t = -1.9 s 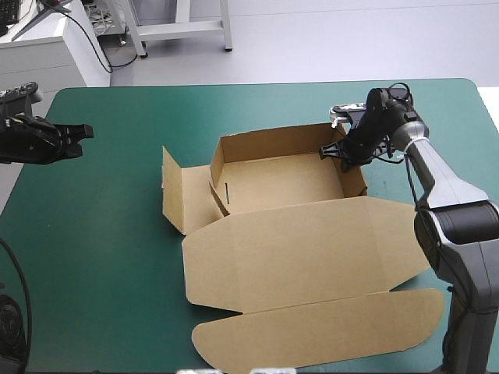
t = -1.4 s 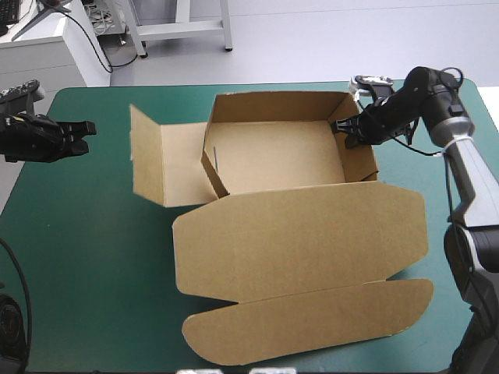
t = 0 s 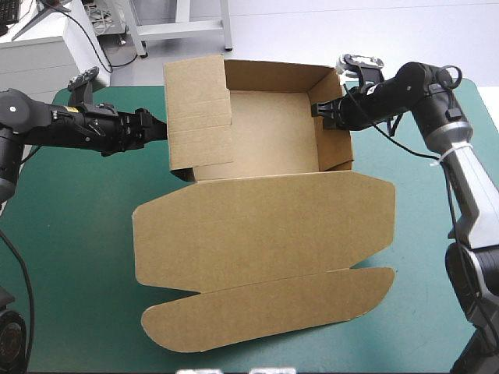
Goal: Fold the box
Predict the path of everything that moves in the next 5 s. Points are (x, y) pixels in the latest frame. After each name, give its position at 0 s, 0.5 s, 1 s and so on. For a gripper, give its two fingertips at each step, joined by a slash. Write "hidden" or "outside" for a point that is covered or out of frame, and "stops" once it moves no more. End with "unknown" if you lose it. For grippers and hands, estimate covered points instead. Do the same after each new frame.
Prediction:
brown cardboard box: (261, 204) (250, 223) (239, 227) (228, 229) (211, 233) (198, 236) (205, 239) (219, 240) (245, 248) (251, 261) (248, 264)
left gripper: (178, 129)/(176, 136) (180, 134)/(180, 142) (185, 133)/(185, 141) (183, 134)/(183, 142) (169, 141)/(167, 150) (157, 148)/(153, 157) (157, 155)/(152, 165) (154, 161)/(147, 170) (175, 171)/(170, 181) (191, 184)/(186, 193) (193, 178)/(186, 188)
right gripper: (322, 118)/(325, 127) (297, 130)/(300, 139) (289, 134)/(292, 143) (282, 137)/(285, 146) (270, 140)/(274, 149) (258, 143)/(262, 151) (263, 147)/(266, 155) (276, 149)/(280, 157) (301, 159)/(306, 167) (310, 180)/(314, 188) (308, 183)/(315, 192)

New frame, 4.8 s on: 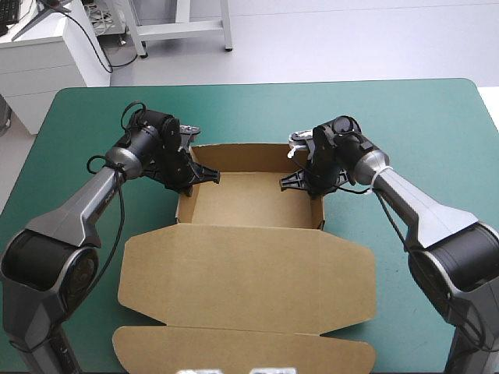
brown cardboard box: (248, 264) (248, 264) (249, 264) (249, 264) (249, 264) (249, 264) (272, 256) (364, 222) (410, 228) (417, 230) (418, 232)
left gripper: (193, 188)/(188, 196) (195, 161)/(181, 172) (198, 135)/(174, 148) (172, 164)/(157, 186) (129, 228)/(134, 264) (122, 287)/(132, 329) (125, 306)/(138, 341) (128, 311)/(140, 344) stops
right gripper: (309, 191)/(313, 199) (308, 170)/(318, 179) (307, 149)/(323, 159) (307, 160)/(327, 168) (309, 193)/(331, 195) (311, 202)/(318, 200) (335, 187)/(341, 185) (442, 168)/(449, 167) outside outside outside

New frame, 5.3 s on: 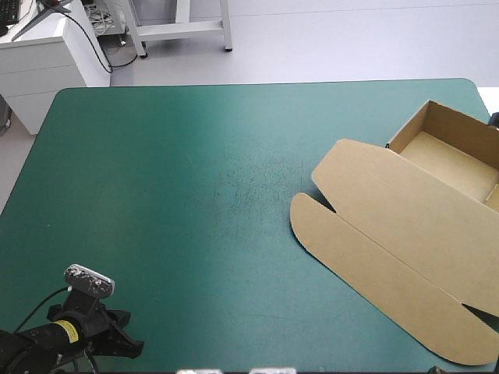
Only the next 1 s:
left gripper: (130, 315)/(142, 347) (140, 310)/(145, 351) (149, 306)/(148, 356)

